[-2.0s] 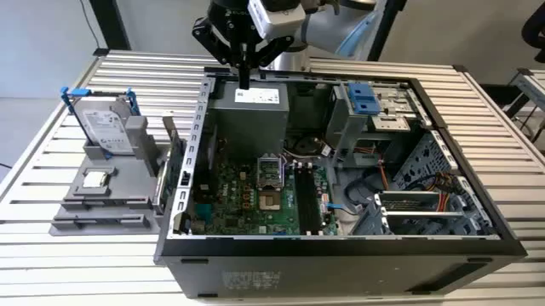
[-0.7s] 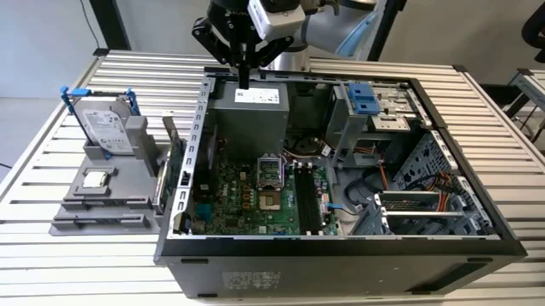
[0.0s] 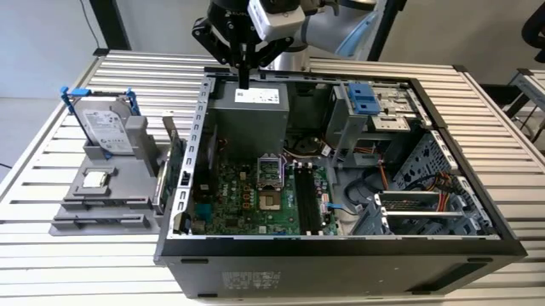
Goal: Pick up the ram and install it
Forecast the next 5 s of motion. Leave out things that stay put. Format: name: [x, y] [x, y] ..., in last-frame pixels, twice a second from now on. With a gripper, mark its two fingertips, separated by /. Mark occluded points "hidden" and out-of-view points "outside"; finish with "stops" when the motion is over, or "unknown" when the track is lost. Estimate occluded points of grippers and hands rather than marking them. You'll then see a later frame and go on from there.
gripper: [245, 85]/[245, 85] [245, 85]/[245, 85] [245, 85]/[245, 85] [243, 85]/[243, 85] [238, 85]/[238, 85] [234, 85]/[234, 85] [230, 85]/[230, 85] [226, 84]/[226, 84] [223, 84]/[223, 84] [219, 84]/[219, 84] [215, 84]/[215, 84]

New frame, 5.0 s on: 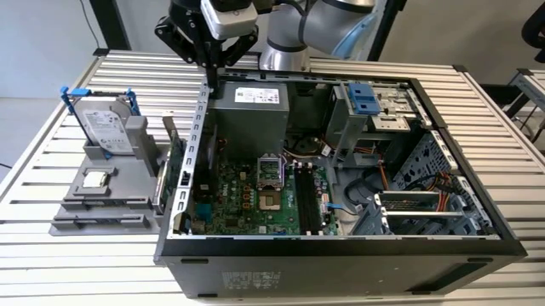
gripper: [215, 84]/[215, 84] [206, 84]/[206, 84] [203, 84]/[203, 84] [198, 84]/[198, 84] [194, 83]/[194, 83] [191, 83]/[191, 83] [187, 83]/[187, 83] [183, 83]/[183, 83] [180, 83]/[180, 83] [176, 83]/[176, 83] [172, 83]/[172, 83]

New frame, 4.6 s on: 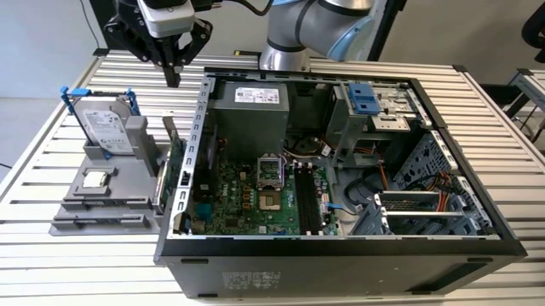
gripper: [175, 83]/[175, 83] [171, 83]/[171, 83] [167, 83]/[167, 83] [165, 82]/[165, 82] [161, 82]/[161, 82] [158, 82]/[158, 82] [155, 82]/[155, 82] [151, 82]/[151, 82] [147, 82]/[147, 82] [143, 82]/[143, 82] [139, 82]/[139, 82]

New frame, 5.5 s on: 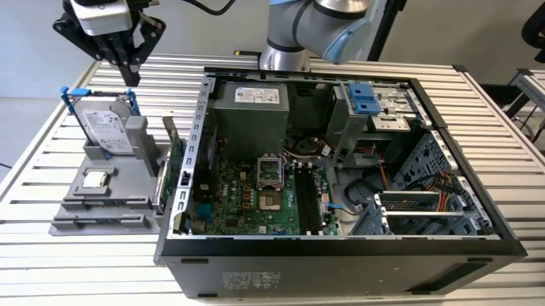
gripper: [135, 82]/[135, 82] [131, 82]/[131, 82] [127, 81]/[127, 81] [123, 81]/[123, 81] [120, 81]/[120, 81] [116, 81]/[116, 81] [113, 81]/[113, 81] [108, 81]/[108, 81] [103, 81]/[103, 81] [98, 80]/[98, 80] [94, 80]/[94, 80]

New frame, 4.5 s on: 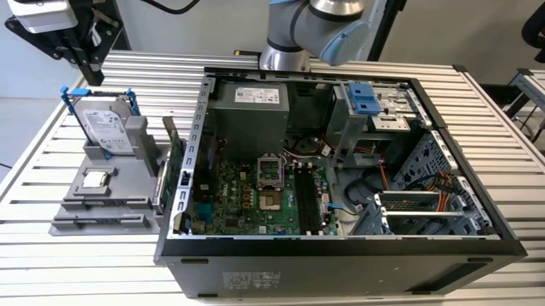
gripper: [98, 80]/[98, 80] [94, 80]/[94, 80] [90, 80]/[90, 80] [88, 80]/[88, 80] [86, 80]/[86, 80] [83, 80]/[83, 80] [83, 80]/[83, 80] [82, 81]/[82, 81] [81, 83]/[81, 83] [78, 86]/[78, 86] [76, 88]/[76, 88]

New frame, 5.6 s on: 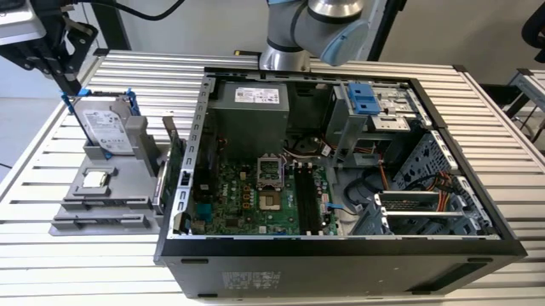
gripper: [74, 90]/[74, 90] [72, 92]/[72, 92] [70, 95]/[70, 95] [68, 98]/[68, 98] [66, 101]/[66, 101] [64, 104]/[64, 104] [62, 107]/[62, 107] [60, 110]/[60, 110] [57, 114]/[57, 114] [53, 118]/[53, 118] [50, 122]/[50, 122]

